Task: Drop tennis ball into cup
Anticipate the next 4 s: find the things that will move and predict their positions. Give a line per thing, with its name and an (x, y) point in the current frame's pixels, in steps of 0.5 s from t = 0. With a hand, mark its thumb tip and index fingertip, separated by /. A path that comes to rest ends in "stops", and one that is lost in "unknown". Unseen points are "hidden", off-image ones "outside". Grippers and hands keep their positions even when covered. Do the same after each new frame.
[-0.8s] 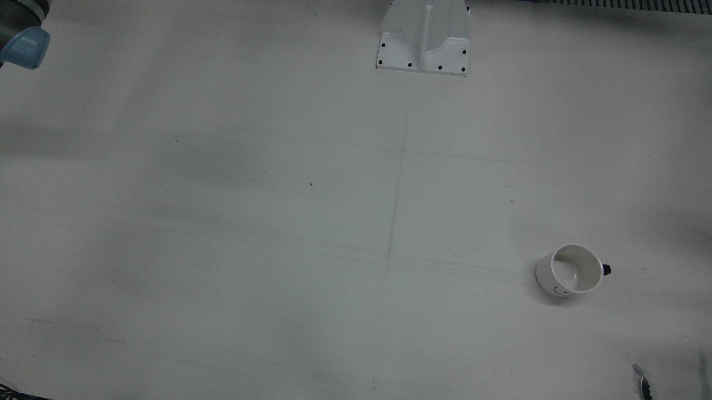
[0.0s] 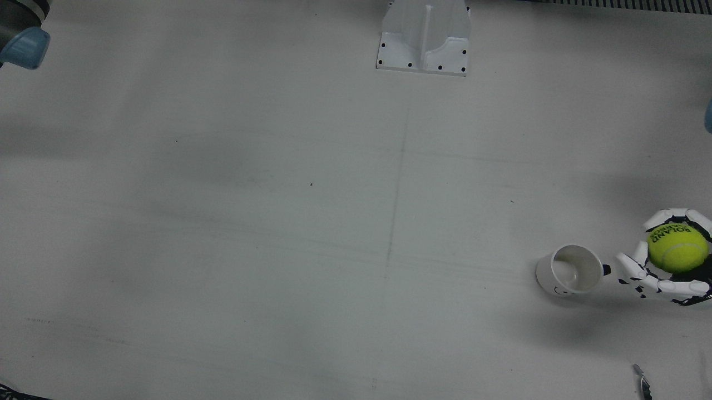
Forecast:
yellow tennis ball: (678, 247) (670, 252) (663, 258) (656, 263) (672, 257) (688, 250) (698, 244) (619, 241) (583, 260)
white and black robot hand: (646, 228)/(643, 244) (638, 231)/(633, 256) (630, 235)/(622, 268) (622, 239)/(612, 279) (640, 235)/(632, 270) (658, 231)/(652, 261) (670, 226)/(666, 253) (599, 210)/(581, 255) (609, 224)/(596, 297)

